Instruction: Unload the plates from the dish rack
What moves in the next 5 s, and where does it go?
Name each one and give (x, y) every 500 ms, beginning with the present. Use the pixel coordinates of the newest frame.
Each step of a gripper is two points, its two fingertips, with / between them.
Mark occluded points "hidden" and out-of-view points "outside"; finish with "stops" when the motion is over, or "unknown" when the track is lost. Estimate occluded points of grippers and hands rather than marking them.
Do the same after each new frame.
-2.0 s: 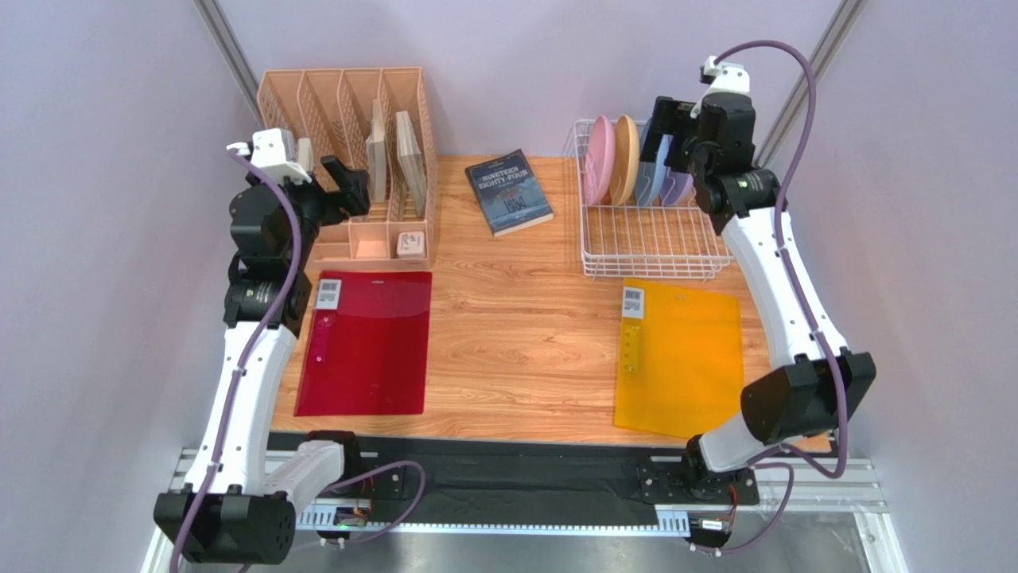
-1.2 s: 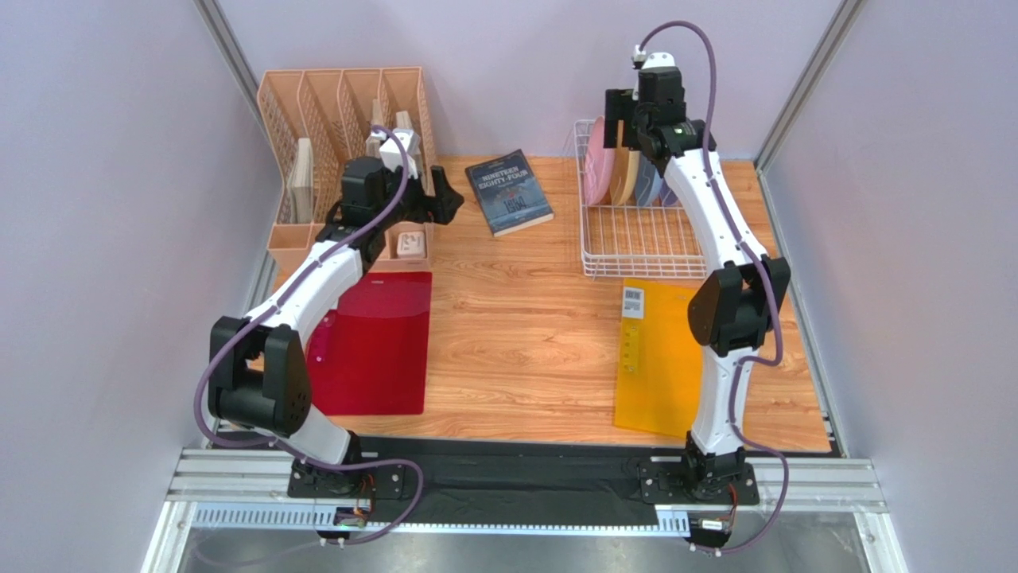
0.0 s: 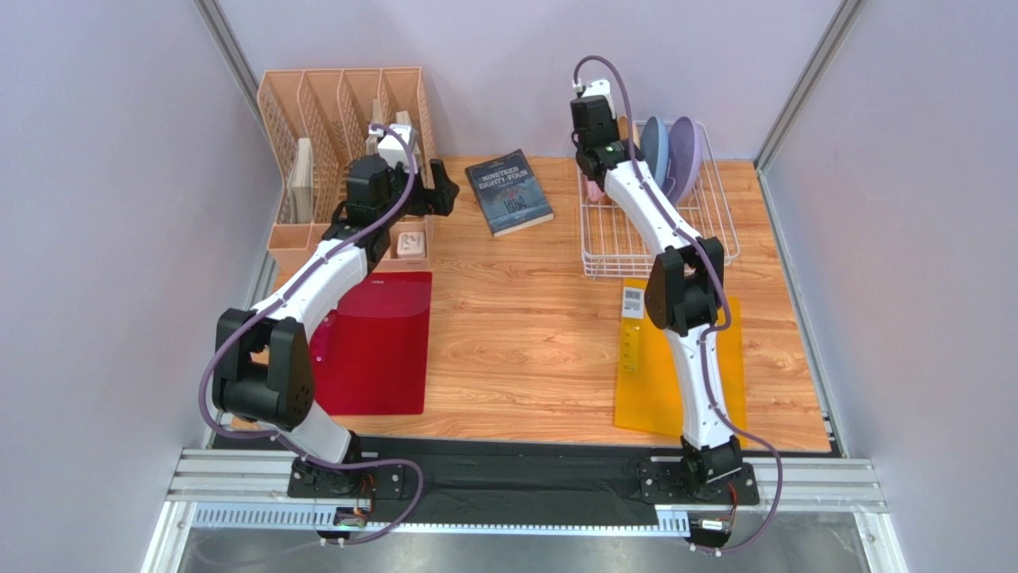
pink plate: (600, 161) (596, 150) (582, 128) (553, 184) (525, 209) (511, 256) (504, 304) (507, 316) stops
robot's left gripper: (418, 182)/(457, 187) (412, 186)/(452, 188) (420, 186)/(454, 186) (451, 190)/(474, 191) (486, 203)/(490, 204) (479, 240)/(480, 240) (473, 295)/(474, 295) (460, 302)/(477, 302) (451, 294)/(472, 296) (442, 271)/(477, 276) (436, 264)/(472, 269)
robot's right gripper: (610, 151)/(611, 150) (611, 148)/(612, 147) (627, 125)/(629, 125) (595, 187)/(597, 187) (565, 207)/(566, 207) (582, 195)/(619, 199) (620, 158)/(659, 164) (615, 158)/(647, 158) (630, 159)/(640, 158) (635, 154)/(636, 154) (650, 139)/(651, 139)

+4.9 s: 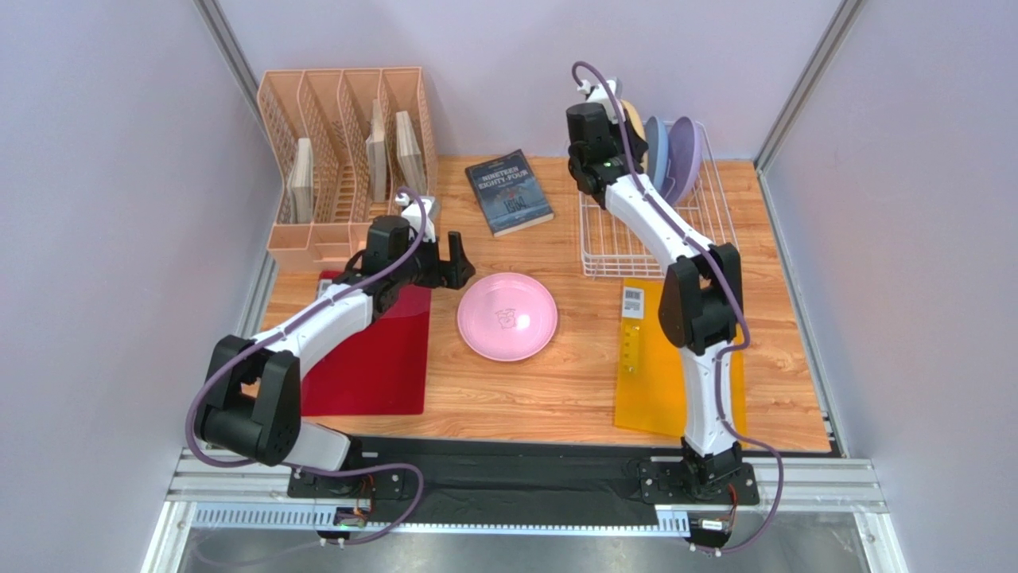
yellow plate: (628, 146) (592, 143) (539, 215) (519, 238) (510, 269) (505, 301) (505, 316) stops
blue plate: (652, 161) (652, 161) (652, 161) (652, 161) hidden hidden hidden (652, 161) (652, 161) (658, 152) (646, 127)
robot's left gripper: (437, 265)/(473, 269) (444, 253)/(479, 258) (465, 225)/(495, 232) (476, 231)/(478, 231) (469, 259)/(469, 259) (465, 294)/(465, 294) (456, 300)/(474, 301) (441, 283)/(476, 286) (436, 270)/(472, 276) (441, 274)/(477, 279) (440, 265)/(476, 270)
robot's right gripper: (643, 146)/(644, 146) (644, 143)/(645, 143) (588, 212)/(589, 212) (563, 235)/(565, 235) (567, 215)/(590, 216) (609, 174)/(649, 178) (634, 168)/(671, 170) (638, 159)/(669, 159) (665, 167)/(665, 167) (666, 164)/(667, 164) (686, 140)/(687, 140)

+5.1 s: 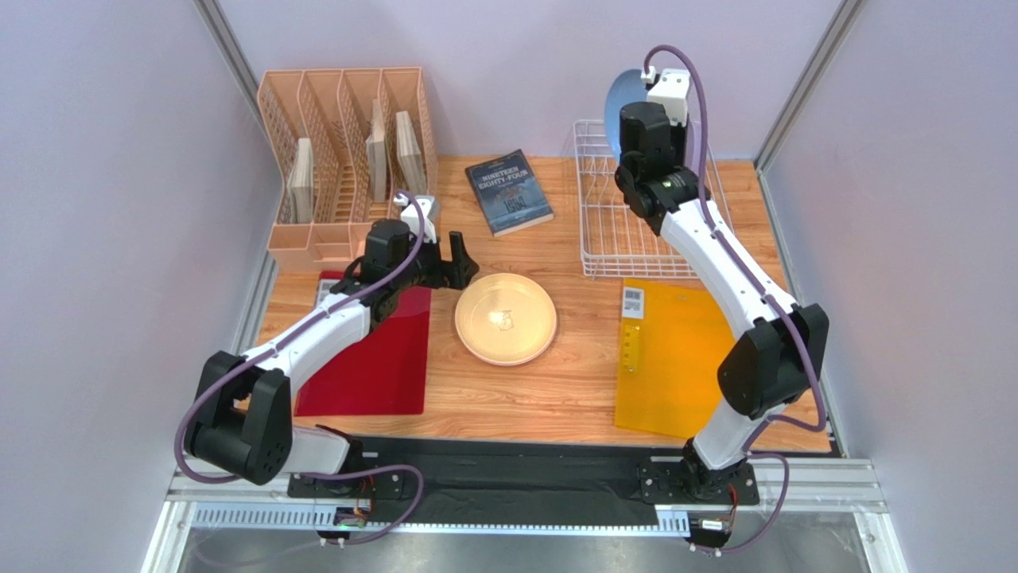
blue plate: (638, 121) (577, 179) (538, 216) (523, 227) (517, 270) (509, 302) (505, 312) stops
purple plate: (681, 161) (681, 161) (681, 161) (681, 161) (681, 161) (681, 161) (681, 161) (681, 161) (681, 161) (681, 160) (697, 137)
robot's left gripper: (440, 261)/(477, 267) (451, 239)/(486, 245) (461, 229)/(494, 235) (478, 229)/(478, 229) (473, 265)/(473, 265) (465, 301)/(465, 301) (460, 307)/(465, 307) (446, 301)/(475, 303) (431, 260)/(469, 267) (434, 248)/(472, 256) (445, 230)/(482, 238)
robot's right gripper: (681, 143)/(682, 143) (623, 199)/(624, 200) (583, 231)/(584, 231) (560, 236)/(573, 238) (578, 209)/(614, 213) (640, 174)/(680, 182) (656, 168)/(695, 176) (676, 160)/(715, 167) (689, 161)/(716, 164) (702, 165)/(703, 165) (733, 137)/(734, 137)

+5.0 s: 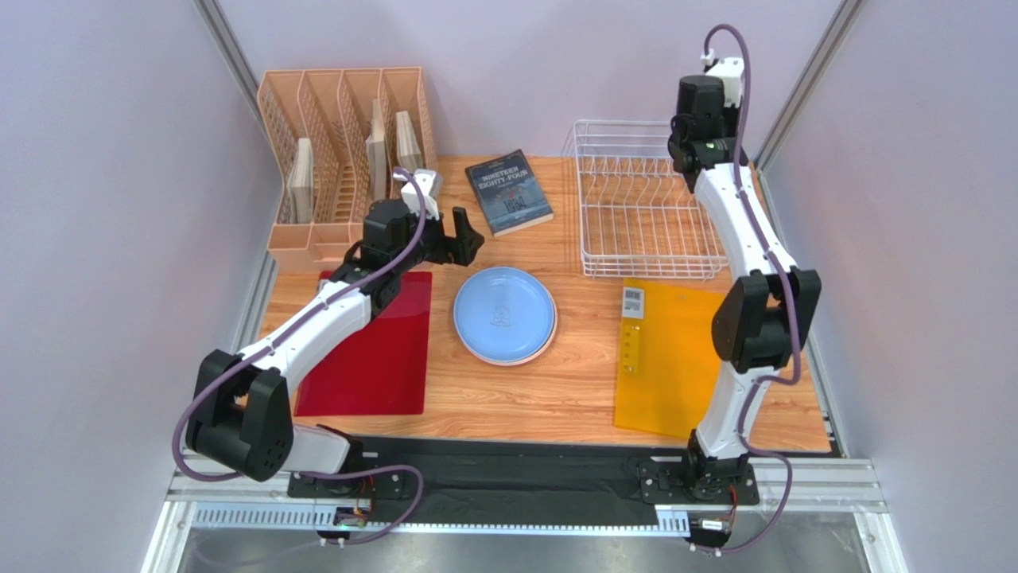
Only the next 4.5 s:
purple plate: (698, 137) (650, 162) (594, 190) (566, 210) (542, 248) (513, 286) (506, 312) stops
robot's left gripper: (445, 230)/(482, 238) (475, 200)/(509, 207) (500, 198)/(527, 204) (514, 207)/(531, 210) (510, 232)/(510, 232) (476, 273)/(476, 273) (455, 292)/(479, 295) (446, 270)/(479, 278) (426, 213)/(465, 224) (416, 214)/(457, 225)
robot's right gripper: (733, 137)/(734, 137) (701, 172)/(702, 172) (634, 209)/(635, 210) (603, 225)/(604, 225) (589, 216)/(611, 225) (611, 184)/(636, 192) (618, 181)/(644, 190) (625, 179)/(652, 187) (648, 175)/(679, 178) (653, 182)/(691, 186)

